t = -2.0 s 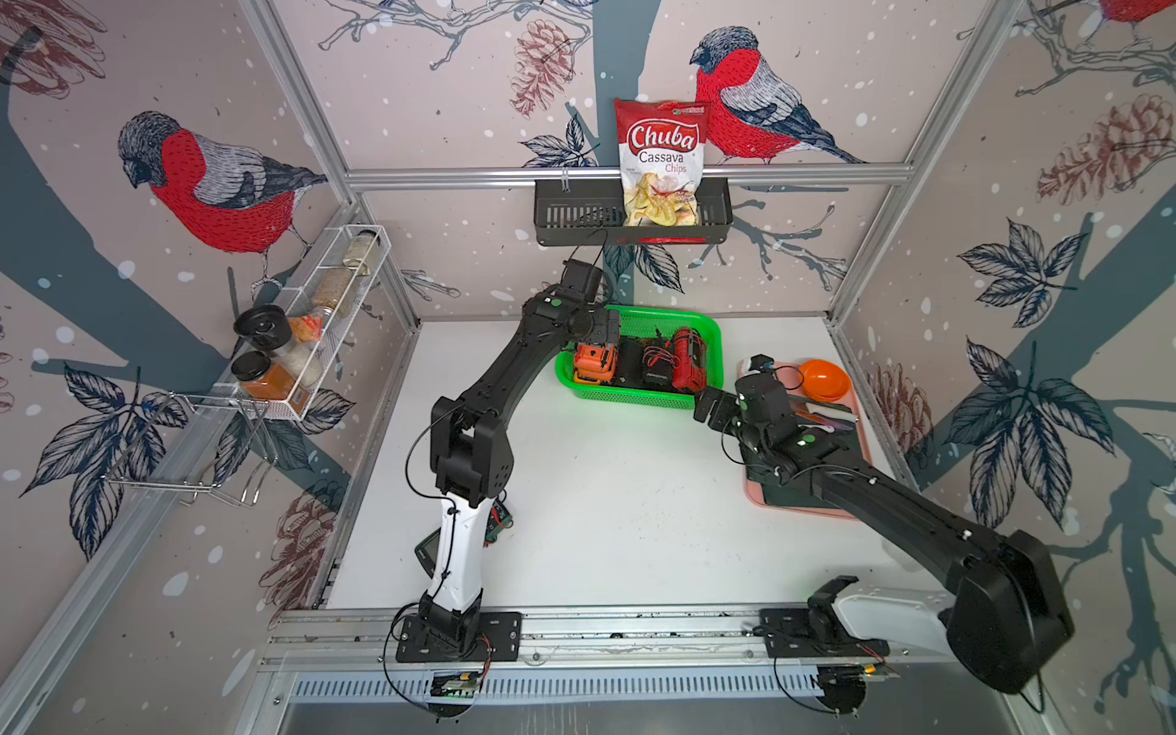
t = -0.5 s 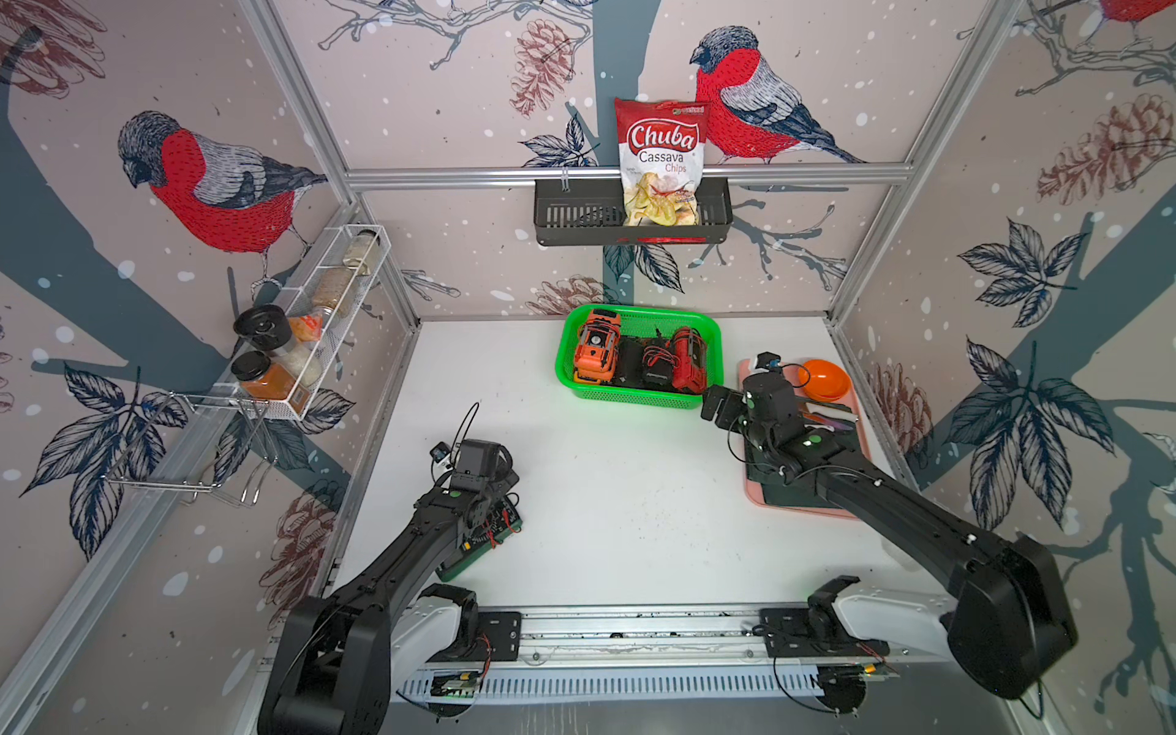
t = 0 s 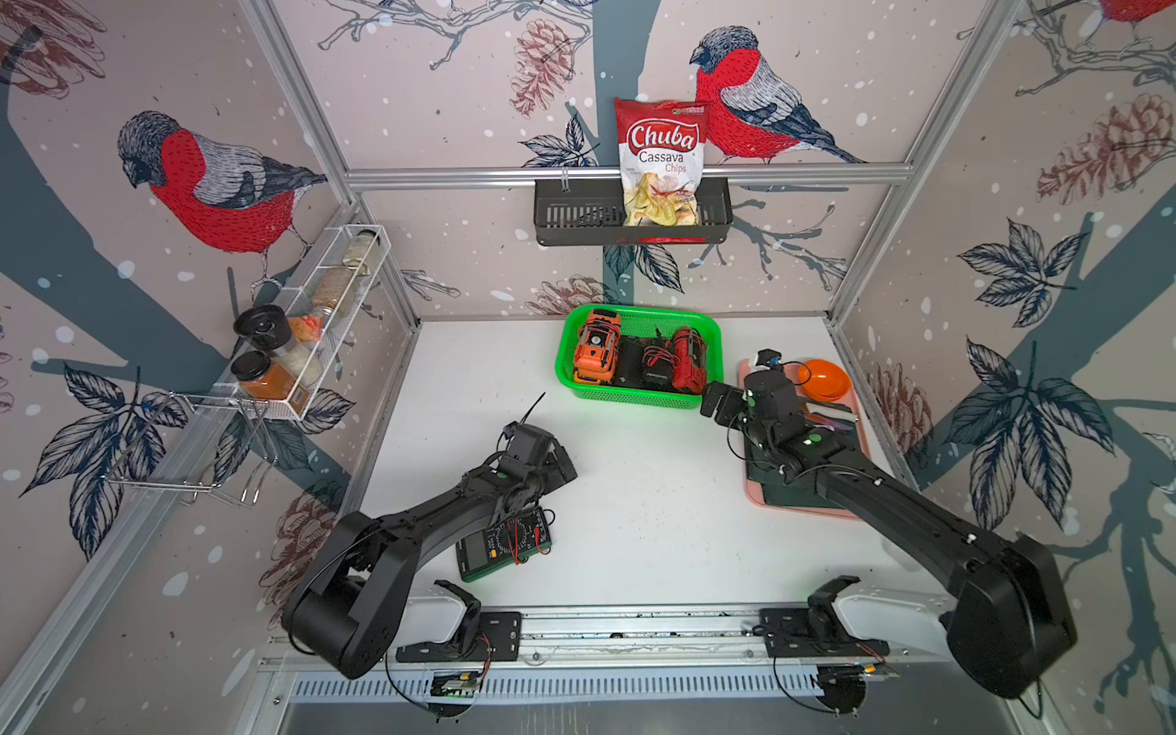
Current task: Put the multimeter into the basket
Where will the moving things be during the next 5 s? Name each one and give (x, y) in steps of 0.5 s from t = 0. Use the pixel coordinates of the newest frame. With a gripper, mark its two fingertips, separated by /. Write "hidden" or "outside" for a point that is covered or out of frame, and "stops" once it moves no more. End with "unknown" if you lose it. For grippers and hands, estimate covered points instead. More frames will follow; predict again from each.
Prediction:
dark green multimeter with leads: (503, 542) (503, 542) (503, 542) (503, 542) (503, 542) (505, 533) (515, 516) (522, 510) (540, 496) (567, 464) (562, 462)
robot's left gripper: (533, 484)/(571, 464) (606, 453)/(645, 443) (535, 486)/(573, 459) (473, 544)/(498, 500) (473, 564)/(499, 519) (478, 516)/(513, 484) (521, 469)/(554, 440) (480, 515)/(514, 480) (531, 515)/(559, 482) (541, 472)/(570, 442) (477, 468)/(506, 433)
robot's right gripper: (705, 388)/(747, 400) (707, 387)/(749, 399) (697, 387)/(739, 396) (675, 394)/(716, 399) (667, 398)/(708, 401) (662, 402)/(703, 404) (628, 426)/(668, 420) (605, 441)/(645, 433) (618, 445)/(658, 440) (605, 448)/(643, 435) (568, 468)/(597, 436)

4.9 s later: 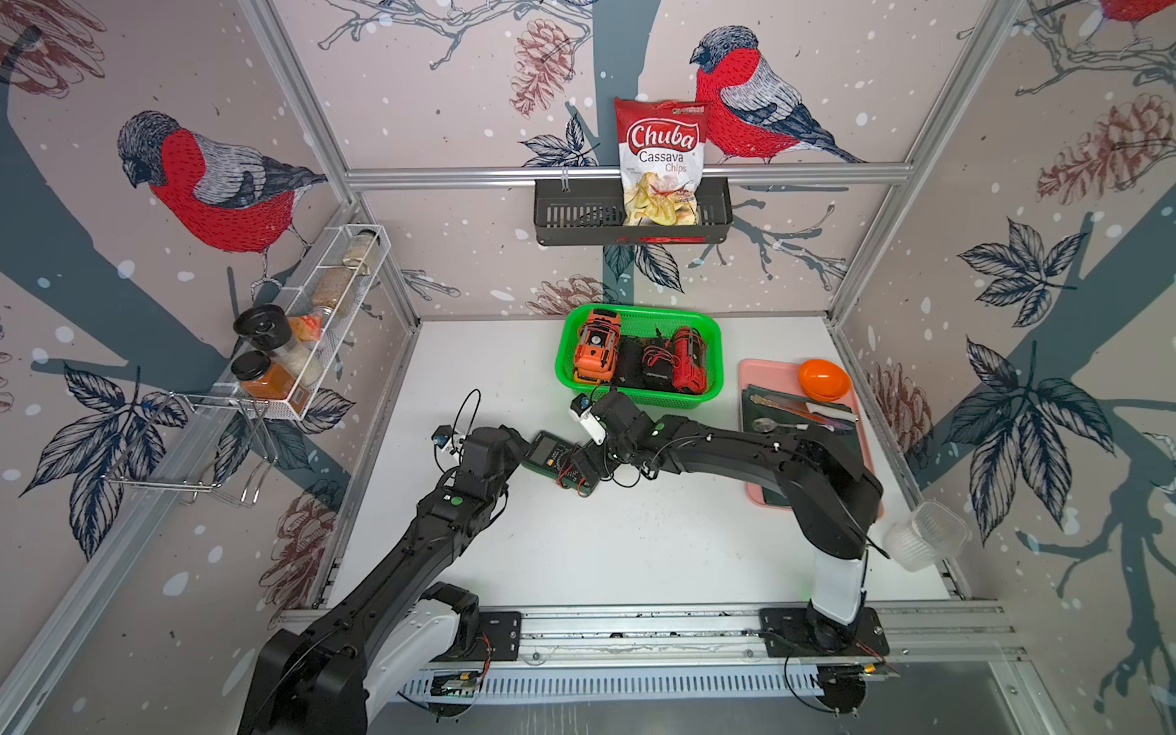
dark green multimeter with leads: (562, 461) (561, 463) (559, 463) (569, 448) (595, 410) (622, 372) (638, 349) stops
robot's left gripper: (486, 467)/(514, 433) (452, 475)/(482, 438) (453, 479)/(483, 443) (450, 478)/(480, 441) (450, 474)/(482, 439) (459, 466)/(493, 434) (464, 464)/(498, 434) (464, 464)/(499, 434) (463, 460)/(498, 430) (453, 444)/(490, 415) (437, 437)/(481, 415)
robot's right gripper: (573, 464)/(604, 435) (556, 483)/(579, 448) (552, 480)/(570, 452) (555, 453)/(584, 425) (602, 367)/(642, 360) (623, 333)/(661, 335) (618, 344)/(655, 345) (616, 350)/(653, 352) (616, 343)/(659, 346) (701, 349)/(748, 362) (802, 384)/(841, 413)

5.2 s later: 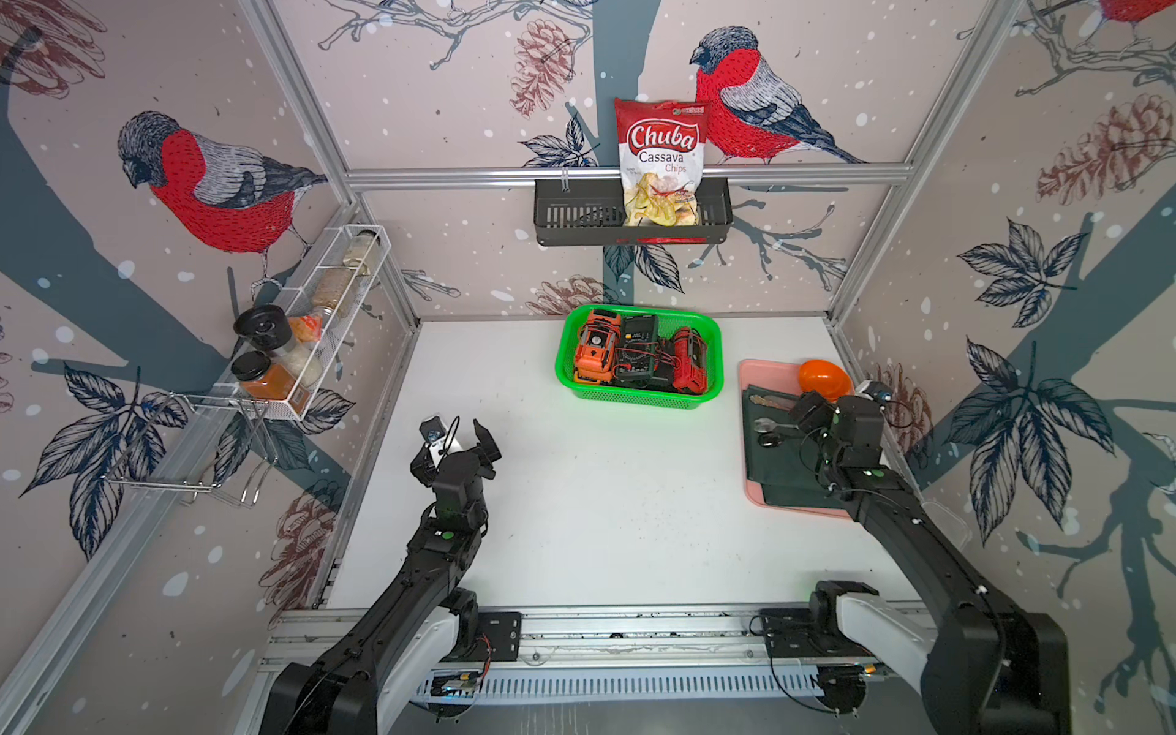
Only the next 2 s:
robot's left gripper: (428, 443)/(474, 423) (430, 449)/(477, 434) (443, 426)/(489, 417) stops
robot's right gripper: (804, 395)/(842, 424) (809, 406)/(852, 433) (805, 413)/(855, 431) (793, 416)/(840, 430) (787, 404)/(833, 416)

